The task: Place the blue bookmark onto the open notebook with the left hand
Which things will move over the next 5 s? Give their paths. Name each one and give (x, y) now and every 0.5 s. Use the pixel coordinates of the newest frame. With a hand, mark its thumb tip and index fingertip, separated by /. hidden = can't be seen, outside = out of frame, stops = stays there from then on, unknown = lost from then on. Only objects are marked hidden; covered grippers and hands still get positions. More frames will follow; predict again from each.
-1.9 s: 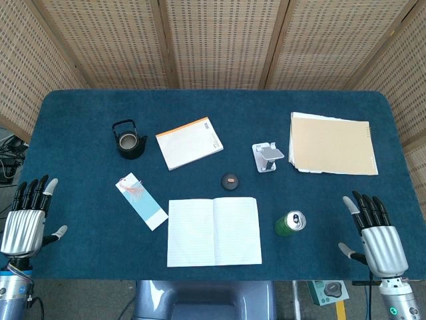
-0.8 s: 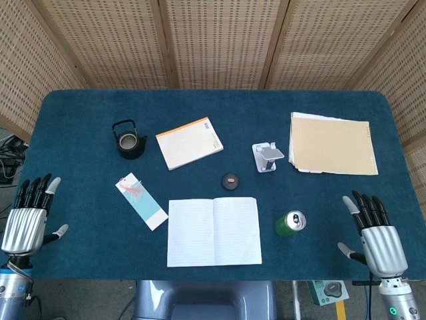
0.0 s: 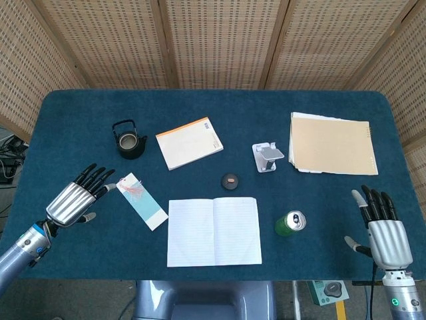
blue bookmark with pink tassel: (142, 201) (142, 201) (142, 201) (142, 201) (142, 201) (142, 201) (141, 202) (142, 203) (145, 202) (157, 201) (181, 211)
left robot hand: (94, 215)/(114, 185) (106, 213)/(127, 189) (120, 209)/(142, 188) (127, 211)/(149, 191) (131, 211)/(154, 193) (132, 211)/(154, 193) (132, 212)/(155, 194) (134, 212)/(156, 195) (137, 211)/(158, 194) (150, 210)/(171, 196) (177, 218)/(195, 211)
right robot hand: (346, 238)/(353, 191) (353, 233)/(363, 187) (358, 231)/(369, 185) (359, 230)/(371, 184) (359, 230)/(371, 184) (359, 231)/(371, 185) (358, 231)/(369, 185) (358, 231)/(369, 185) (358, 231)/(370, 185) (360, 230)/(373, 184) (363, 229)/(377, 183)

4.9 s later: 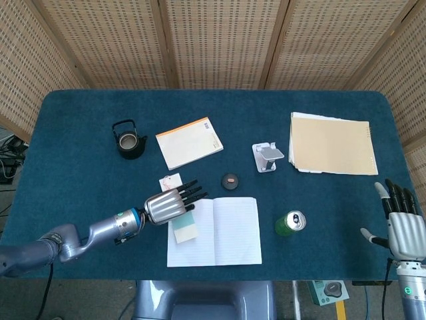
blue bookmark with pink tassel: (178, 208) (190, 221) (193, 227) (196, 232) (196, 231) (196, 231) (196, 231) (197, 231) (198, 231) stops
left robot hand: (174, 216)/(192, 207) (188, 227)/(204, 223) (191, 233)/(207, 231) (194, 237)/(210, 236) (194, 238)/(216, 233) (188, 235)/(214, 227) (179, 234)/(201, 228) (175, 236)/(190, 232) (178, 237)/(192, 233) (180, 238)/(194, 234) (183, 236)/(196, 232)

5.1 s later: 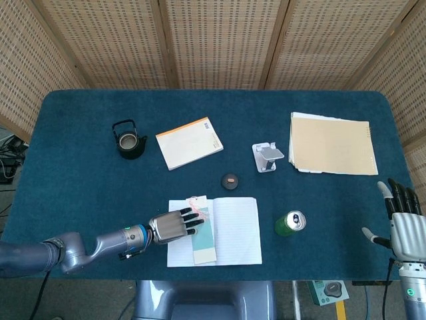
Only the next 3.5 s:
left robot hand: (183, 236)/(196, 231) (183, 238)/(196, 235) (182, 239)/(196, 236) (183, 239)/(196, 235) (184, 239)/(197, 235) (185, 239)/(198, 236) (186, 232)/(206, 225) (157, 209)/(184, 177)
right robot hand: (363, 229)/(379, 183) (363, 229)/(379, 183) (363, 229)/(378, 183) (363, 229)/(378, 183) (363, 229)/(379, 182) (363, 229)/(379, 182) (361, 229)/(376, 183) (356, 231)/(370, 184)

